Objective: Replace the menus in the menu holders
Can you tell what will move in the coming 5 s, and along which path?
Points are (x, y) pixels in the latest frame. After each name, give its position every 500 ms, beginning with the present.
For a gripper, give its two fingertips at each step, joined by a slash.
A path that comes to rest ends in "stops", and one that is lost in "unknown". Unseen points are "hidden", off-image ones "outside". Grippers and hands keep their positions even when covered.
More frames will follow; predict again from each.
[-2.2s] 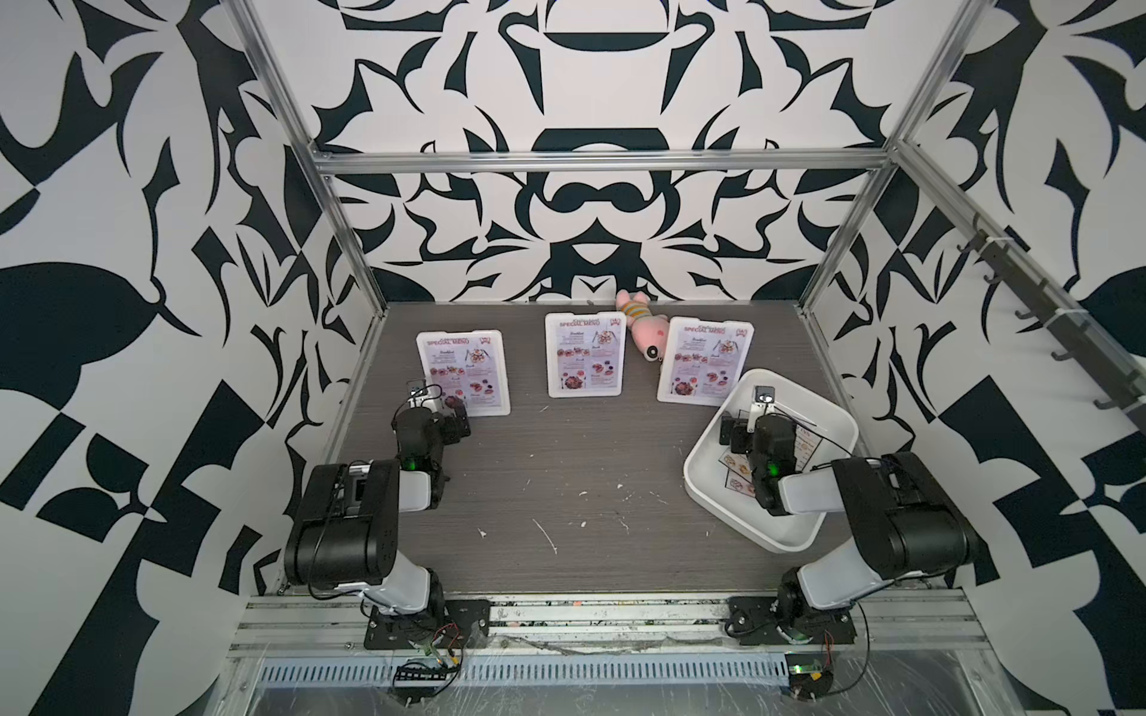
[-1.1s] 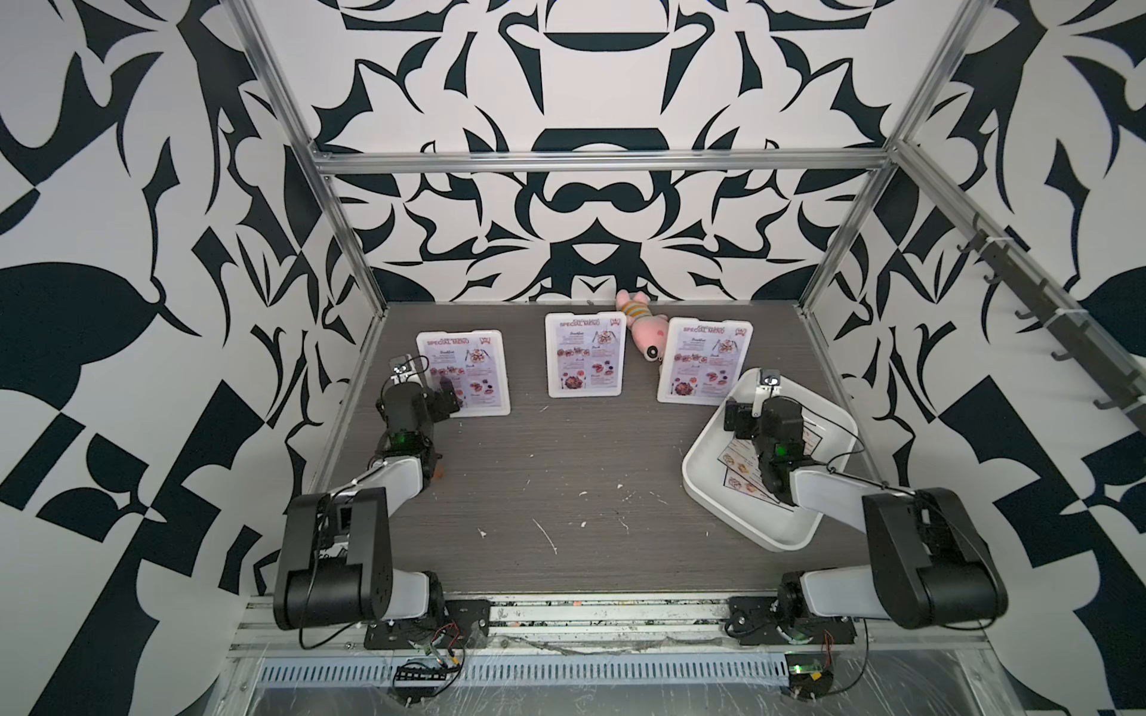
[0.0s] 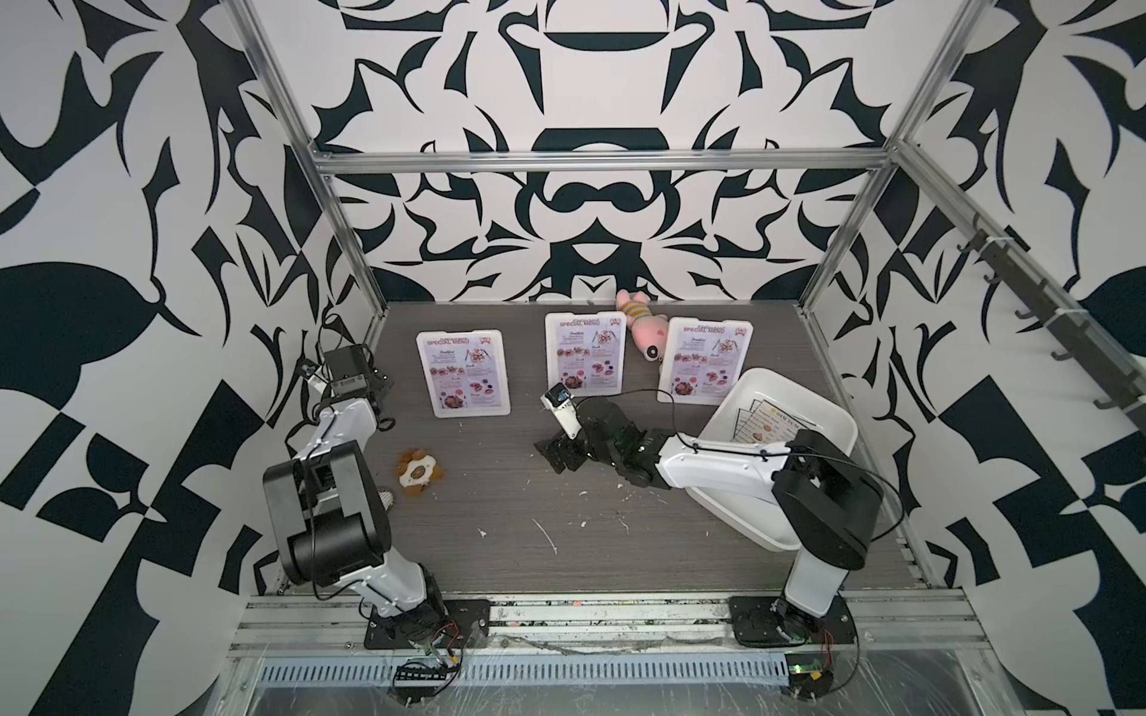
white menu holder: (464, 372) (469, 371) (478, 368) (482, 367) (482, 366) (483, 365) (488, 374) (509, 398) (539, 417) (550, 417) (561, 417)
pink menu sheet: (464, 372) (468, 371) (476, 368) (480, 367) (481, 366) (482, 365) (487, 374) (508, 397) (538, 415) (548, 416) (559, 417)
left gripper: (376, 369)/(385, 383) (406, 354)/(414, 370) (431, 346)/(438, 362) (435, 350)/(443, 366) (431, 359)/(438, 375) (429, 360)/(436, 376) (431, 359)/(438, 375) (438, 358)/(445, 374) (449, 359)/(456, 376) (462, 367)/(469, 383) (475, 374)/(482, 390)
right gripper: (548, 465)/(535, 446) (524, 450)/(510, 430) (515, 426)/(505, 406) (517, 405)/(508, 387) (512, 394)/(504, 381) (510, 388)/(502, 378) (514, 397)/(507, 388) (534, 420)/(529, 411) (566, 438)/(560, 429) (582, 428)/(575, 417) (599, 418)/(590, 405)

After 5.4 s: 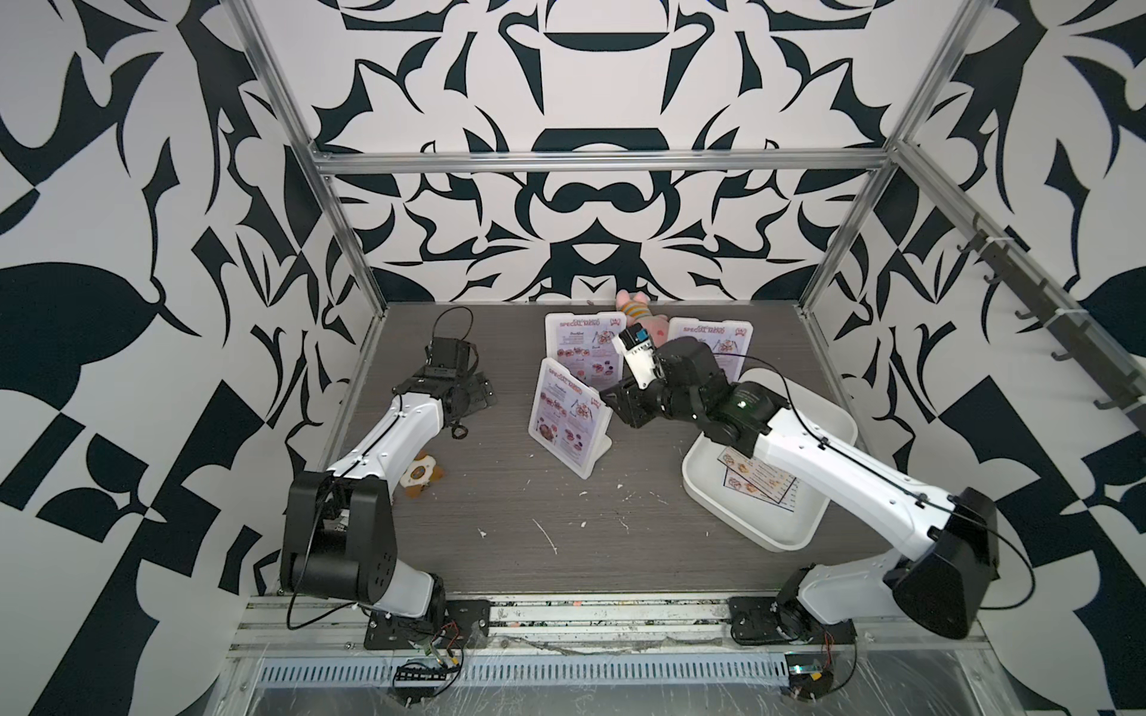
right gripper: (612, 410)/(602, 396) (587, 399)/(577, 385) (582, 394)/(573, 383) (580, 388)/(575, 381) (578, 385)/(575, 381) (578, 382)/(575, 378) (579, 378)/(574, 374) (580, 382)/(573, 375) (579, 384)/(573, 376) (578, 381)/(572, 374) (577, 372)/(571, 365)

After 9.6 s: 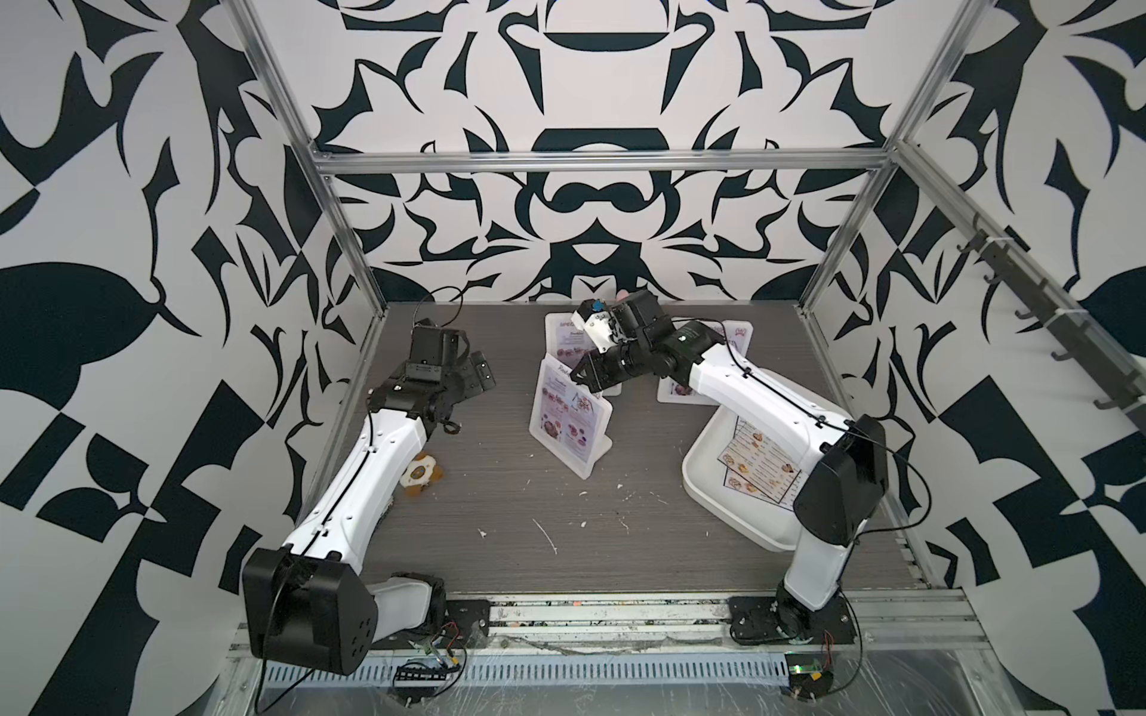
pink menu sheet: (568, 410) (569, 384) (568, 351) (529, 390) (499, 457) (490, 496) (485, 503) stops
left gripper: (487, 363)/(492, 381) (482, 356)/(488, 374) (471, 338)/(476, 356) (441, 338)/(447, 354) (418, 342)/(423, 357) (416, 349)/(421, 363) (429, 358)/(434, 373) (457, 363)/(462, 381) (492, 374)/(494, 394) (576, 407)/(574, 426) (655, 404)/(651, 422)
right gripper: (573, 379)/(569, 376) (568, 355)/(565, 351) (561, 329)/(557, 326) (522, 371)/(519, 368) (499, 418)/(495, 414) (490, 441)/(482, 436) (507, 417)/(492, 407) (578, 392)/(563, 377) (675, 402)/(666, 385) (751, 438)/(743, 426) (771, 446)/(764, 435)

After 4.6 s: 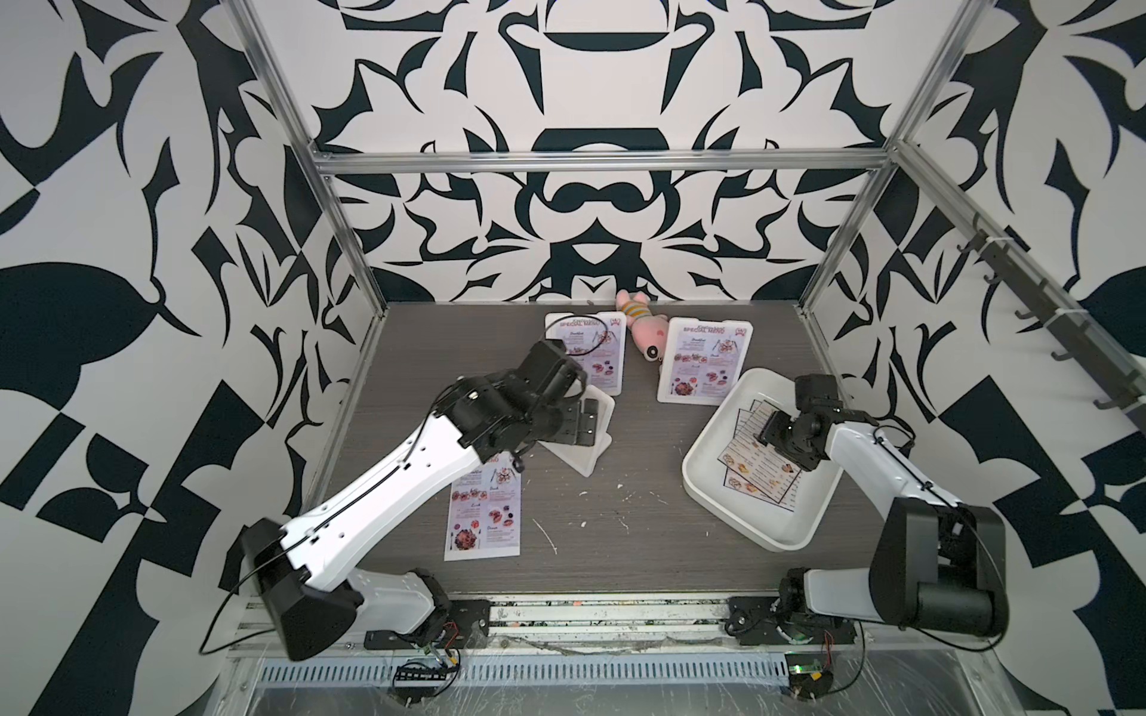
cream menu sheet: (766, 453) (762, 448) (753, 443) (742, 436) (736, 431) stops
cream menu sheet: (766, 460) (762, 457) (753, 450) (742, 441) (736, 435) stops
left gripper: (595, 413)/(593, 433) (671, 401)/(665, 419) (720, 400)/(712, 417) (726, 410)/(717, 428) (726, 411)/(717, 429) (724, 417)/(713, 435) (720, 424)/(710, 444) stops

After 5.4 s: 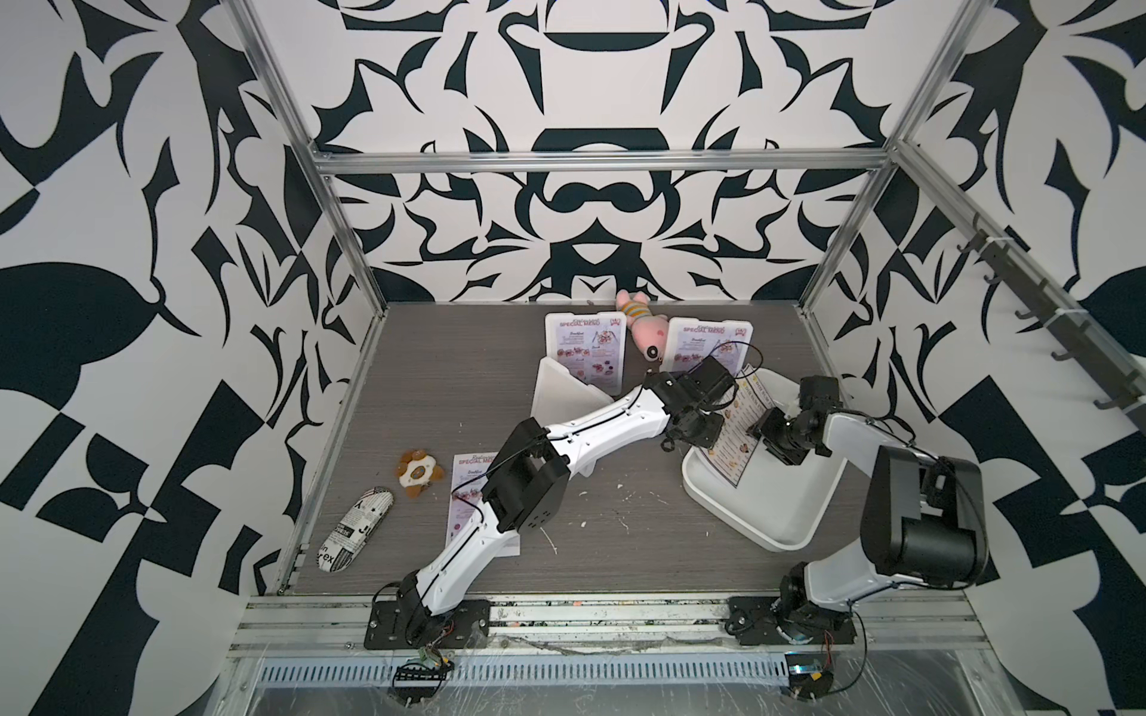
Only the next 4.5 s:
cream menu sheet: (734, 428) (731, 390) (723, 328) (674, 342) (707, 384) (738, 433) (738, 467) (766, 473) (759, 469) (752, 466)
left gripper: (720, 431)/(716, 439) (715, 402)/(711, 409) (698, 356)/(695, 363) (673, 343)/(670, 348) (695, 367)/(691, 372) (728, 414)/(724, 419) (731, 460)/(727, 465) (731, 460)/(722, 473) (726, 453)/(716, 467) (721, 445)/(710, 461)
right gripper: (757, 442)/(748, 430) (755, 425)/(746, 411) (741, 399)/(731, 381) (708, 379)/(697, 363) (735, 380)/(725, 364) (790, 397)/(780, 379) (797, 408)/(788, 390) (788, 426)/(779, 412) (772, 436)/(763, 423) (757, 446)/(748, 434)

